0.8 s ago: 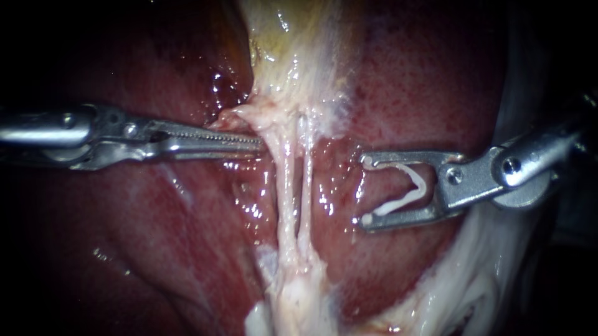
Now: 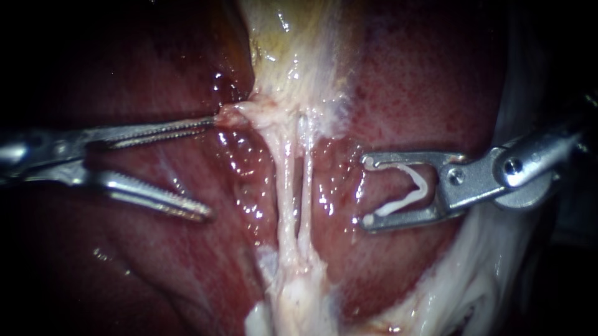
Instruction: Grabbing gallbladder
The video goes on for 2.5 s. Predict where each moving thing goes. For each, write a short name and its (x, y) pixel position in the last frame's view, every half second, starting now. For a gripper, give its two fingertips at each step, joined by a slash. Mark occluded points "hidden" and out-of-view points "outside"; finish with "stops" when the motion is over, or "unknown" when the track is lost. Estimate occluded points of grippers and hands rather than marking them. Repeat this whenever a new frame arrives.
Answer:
yellowish gallbladder: (292, 56) (292, 56) (292, 56) (290, 55) (283, 51) (277, 48)
left gripper: (219, 119)/(209, 215) (242, 100)/(240, 167) (253, 91)/(254, 128) (241, 95)/(241, 104) (218, 77)/(217, 86) (205, 68)/(204, 77)

